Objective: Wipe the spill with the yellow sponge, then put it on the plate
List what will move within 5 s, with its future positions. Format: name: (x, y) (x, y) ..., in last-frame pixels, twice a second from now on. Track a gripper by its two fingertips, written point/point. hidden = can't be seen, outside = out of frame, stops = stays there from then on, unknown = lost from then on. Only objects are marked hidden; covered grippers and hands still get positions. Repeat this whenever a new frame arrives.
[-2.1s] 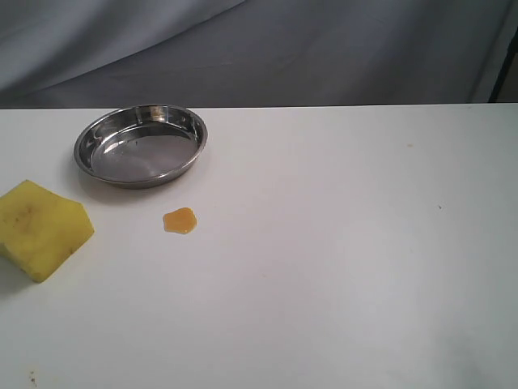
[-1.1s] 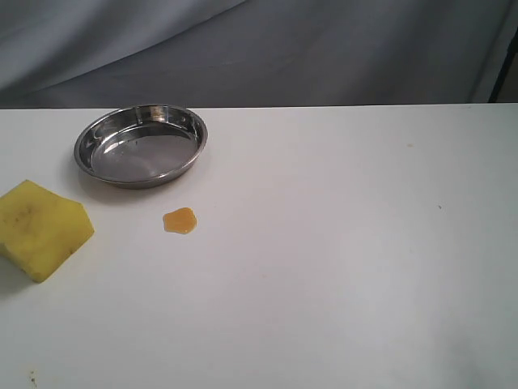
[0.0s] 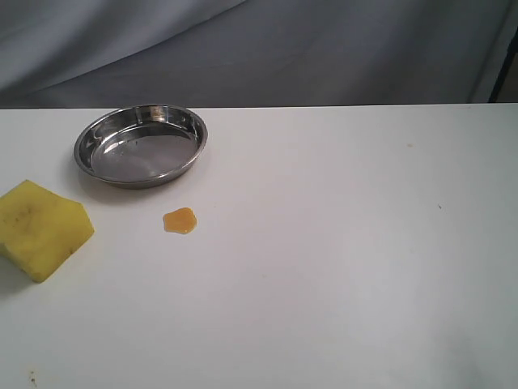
robot's left gripper: outside outside outside outside outside outside outside outside outside/(2, 169) outside/(5, 157) outside/(31, 174)

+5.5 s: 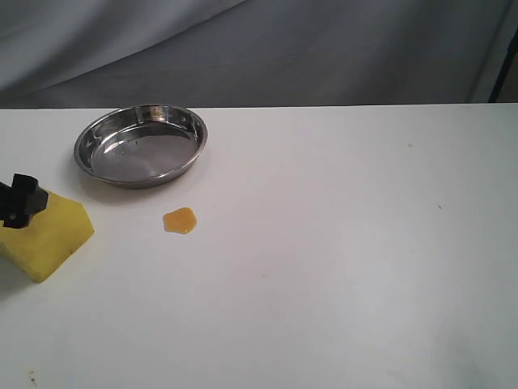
yellow sponge: (40, 230) (40, 230) (40, 230) (40, 229) (38, 227) (26, 211) (44, 206) (103, 242) (121, 250) (139, 229) (154, 216)
robot's left gripper: outside/(46, 200) outside/(60, 213) (6, 201)/(73, 222) (17, 211)/(82, 231) (34, 215)/(62, 221) (35, 206)/(48, 209) (37, 188)/(48, 191) (114, 243)/(122, 248) (133, 238)/(140, 242) (153, 218)/(160, 221) (165, 210)/(172, 213)

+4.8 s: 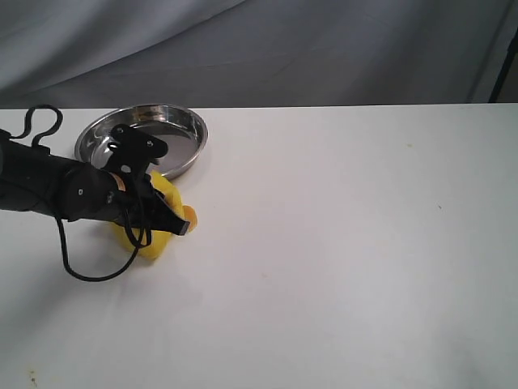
yellow sponge: (151, 216) (159, 216) (168, 216) (175, 205) (181, 187) (188, 200) (193, 197) (193, 200) (167, 214) (109, 255) (104, 271)
robot's left gripper: (162, 211)/(168, 215) (180, 215)/(185, 218) (187, 220)/(192, 224) (188, 190)/(193, 194) (193, 182)/(198, 186) (200, 192)/(205, 195) (208, 191)/(213, 195) (208, 200)/(212, 203) (175, 222)/(180, 225) (118, 259)/(123, 263) (120, 275)/(123, 279)

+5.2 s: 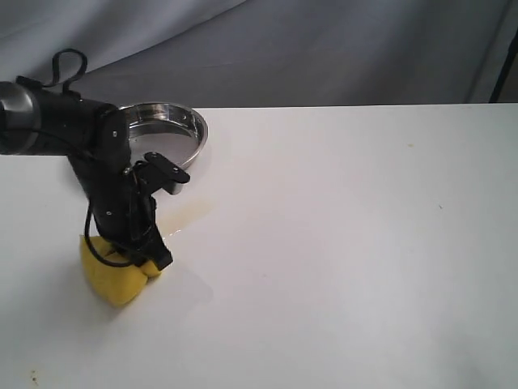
yellow sponge: (120, 267) (195, 217) (228, 191) (256, 173) (239, 176) (210, 204) (159, 224) (104, 240) (82, 248) (112, 245) (172, 226)
robot's left gripper: (146, 269)/(150, 273) (222, 215)/(225, 217) (244, 180)/(247, 182) (270, 166)/(273, 169) (254, 176)/(257, 178) (223, 216)/(225, 217) (161, 234)/(164, 235) (79, 254)/(82, 254) (91, 258)/(93, 259) (129, 260)/(131, 262) (188, 236)/(190, 237)

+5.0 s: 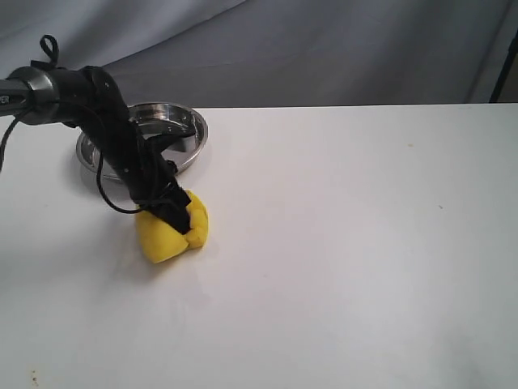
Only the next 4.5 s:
yellow sponge: (172, 226) (219, 207) (219, 203) (189, 211) (141, 220) (117, 228) (172, 225) (233, 208) (253, 192) (233, 201)
robot's left gripper: (188, 236)/(190, 237) (245, 211)/(247, 212) (232, 199)/(235, 200) (198, 219)/(200, 219) (147, 225)/(150, 225) (113, 236)/(116, 235) (197, 232)/(200, 233) (245, 214)/(247, 214) (269, 179)/(271, 180) (243, 201)/(245, 200)

